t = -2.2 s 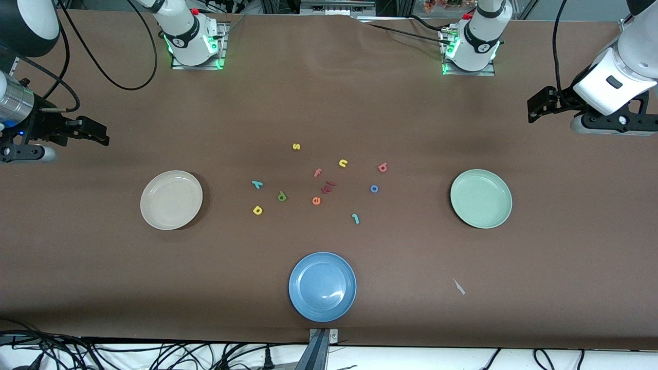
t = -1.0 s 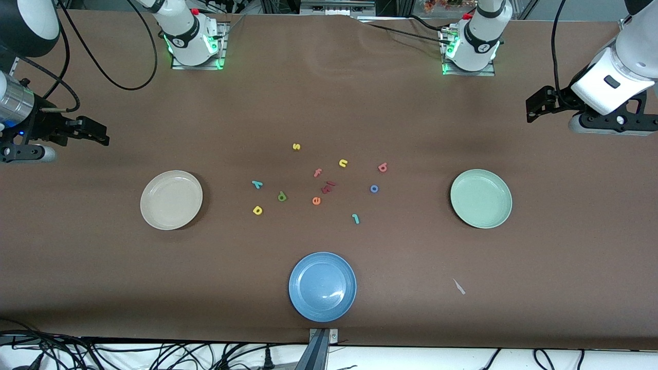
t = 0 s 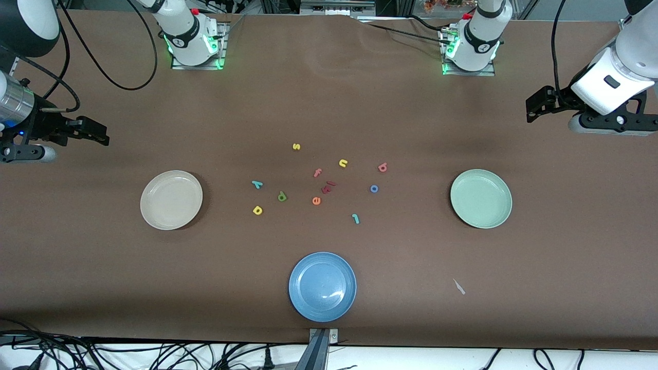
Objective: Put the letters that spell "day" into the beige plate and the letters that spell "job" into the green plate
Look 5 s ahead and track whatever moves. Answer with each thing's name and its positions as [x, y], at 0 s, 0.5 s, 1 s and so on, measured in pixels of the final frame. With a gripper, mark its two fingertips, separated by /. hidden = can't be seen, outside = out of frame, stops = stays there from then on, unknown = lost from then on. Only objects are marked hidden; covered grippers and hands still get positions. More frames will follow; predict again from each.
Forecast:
robot's left gripper: [529, 118]/[571, 120] [529, 118]/[571, 120] [518, 122]/[559, 125] [486, 130]/[524, 136] [459, 152]/[494, 155] [396, 193]/[427, 193] [368, 221]/[397, 221] [348, 222]/[375, 221] [348, 219]/[362, 218] [353, 219]/[359, 218] [354, 220]/[358, 220]
robot's right gripper: [68, 143]/[106, 142] [85, 144]/[122, 141] [141, 158]/[176, 153] [210, 177]/[239, 170] [242, 186]/[268, 175] [246, 194]/[268, 178] [248, 194]/[266, 178] [251, 192]/[264, 181] [251, 190]/[262, 180] [253, 187]/[259, 182] [254, 186]/[258, 183]

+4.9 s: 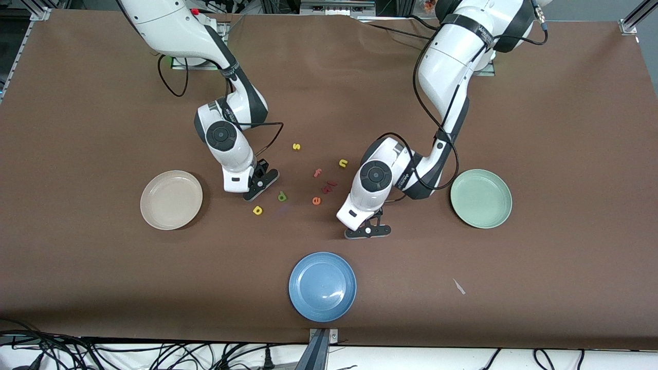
robot's left gripper: [354, 220]/[358, 219] [385, 214]/[388, 214] [438, 204]/[442, 203] [479, 196]/[483, 197] [472, 193]/[479, 194] [443, 191]/[469, 194] [391, 189]/[419, 186] [365, 193]/[385, 188] [364, 192]/[381, 187] [368, 191]/[376, 189] [380, 192]/[388, 190]
robot's right gripper: [254, 186]/[258, 183] [241, 187]/[245, 184] [193, 193]/[197, 191] [167, 198]/[176, 195] [185, 197]/[213, 192] [230, 191]/[258, 188] [258, 194]/[284, 188] [271, 200]/[295, 190] [272, 203]/[294, 190] [273, 201]/[292, 191] [274, 200]/[289, 192]

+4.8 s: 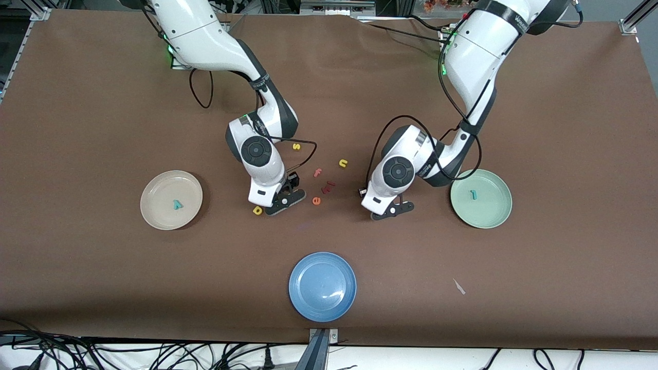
robot's left gripper: [370, 192]/[378, 189] [413, 192]/[421, 191] [463, 196]/[471, 196] [463, 196]/[471, 196] [457, 196]/[472, 197] [435, 194]/[462, 192] [391, 177]/[418, 170] [373, 170]/[397, 161] [368, 167]/[385, 161] [371, 167]/[380, 163] [374, 166]/[378, 165]
robot's right gripper: [274, 200]/[290, 191] [275, 200]/[287, 193] [277, 199]/[285, 195] [278, 199]/[285, 195] [262, 201]/[270, 198] [210, 207]/[218, 204] [156, 209]/[165, 207] [163, 212]/[190, 204] [209, 203]/[235, 208] [239, 206]/[262, 218] [250, 204]/[271, 217]

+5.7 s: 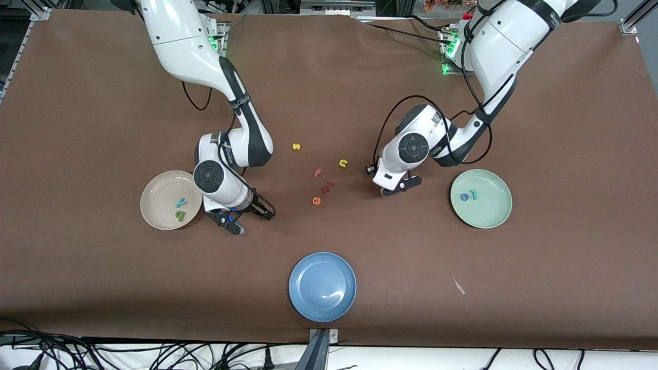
robot's left gripper: [376, 168]/[379, 167] [399, 174]/[401, 173] [467, 189]/[470, 189] [485, 188]/[487, 189] [479, 190]/[491, 191] [484, 190]/[516, 192] [517, 174]/[557, 175] [528, 167]/[566, 168] [523, 153]/[562, 155] [532, 134]/[572, 136] [532, 136]/[573, 138]
robot's right gripper: [250, 203]/[267, 215] [254, 207]/[263, 213] [251, 204]/[258, 208] [214, 199]/[222, 201] [174, 190]/[185, 191] [166, 191]/[194, 192] stops

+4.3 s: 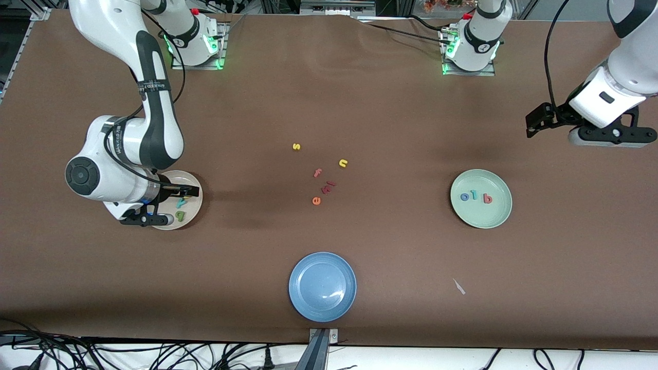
robot's right gripper: [168, 193]/[196, 193] [168, 193]/[196, 193] [170, 192]/[198, 192] [170, 192]/[198, 192] [170, 192]/[198, 192] [170, 192]/[198, 192] [170, 192]/[198, 192] [170, 193]/[198, 192] [170, 193]/[198, 192] [167, 193]/[195, 193] [154, 186]/[184, 185]

